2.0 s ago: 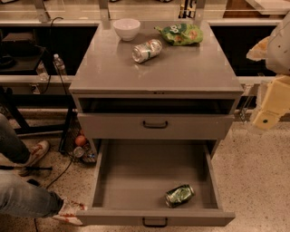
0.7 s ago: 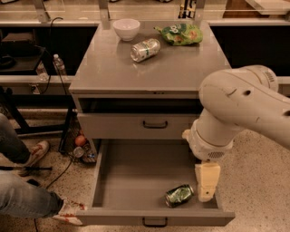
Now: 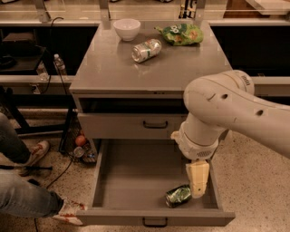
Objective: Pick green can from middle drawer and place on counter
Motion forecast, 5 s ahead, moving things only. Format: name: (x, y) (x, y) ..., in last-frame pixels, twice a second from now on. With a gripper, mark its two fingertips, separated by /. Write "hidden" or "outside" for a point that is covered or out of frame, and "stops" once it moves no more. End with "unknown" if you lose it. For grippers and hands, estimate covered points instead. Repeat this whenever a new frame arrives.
robot gripper: (197, 196)/(172, 136) (181, 189)/(156, 141) (175, 190)/(150, 150) (178, 192)/(153, 151) (183, 197)/(161, 156) (185, 198)/(168, 155) (189, 198)/(174, 157) (191, 203)/(178, 161) (189, 205)/(176, 165) (185, 206)/(173, 170) (179, 203)/(171, 177)

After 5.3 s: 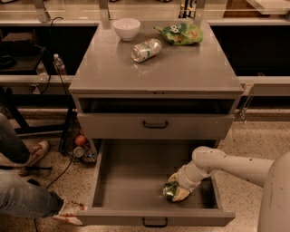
green can: (177, 191) (183, 185) (195, 176) (201, 173) (208, 160) (217, 140) (228, 117) (234, 111) (239, 96) (241, 77) (236, 58)
robot gripper: (174, 200)/(169, 181) (181, 196)/(175, 175) (194, 188)/(188, 165) (199, 185)/(193, 163) (206, 172)/(201, 149) (215, 153)/(211, 128) (225, 132)/(223, 105) (229, 125)/(228, 99) (233, 110)/(233, 85) (236, 90)/(235, 65) (230, 71)/(227, 44)

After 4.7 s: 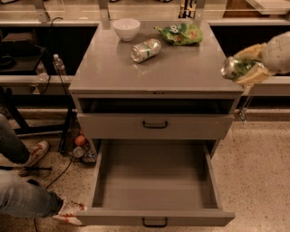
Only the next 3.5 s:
green can: (241, 69) (230, 56) (215, 51) (208, 55) (201, 59) (195, 63) (193, 68) (192, 69)
robot gripper: (237, 83)/(234, 57) (225, 69)/(222, 43) (209, 63)/(206, 39) (201, 66)/(199, 43) (193, 68)/(193, 47) (187, 72)/(188, 51) (185, 76)/(187, 55) (192, 80)/(193, 47)

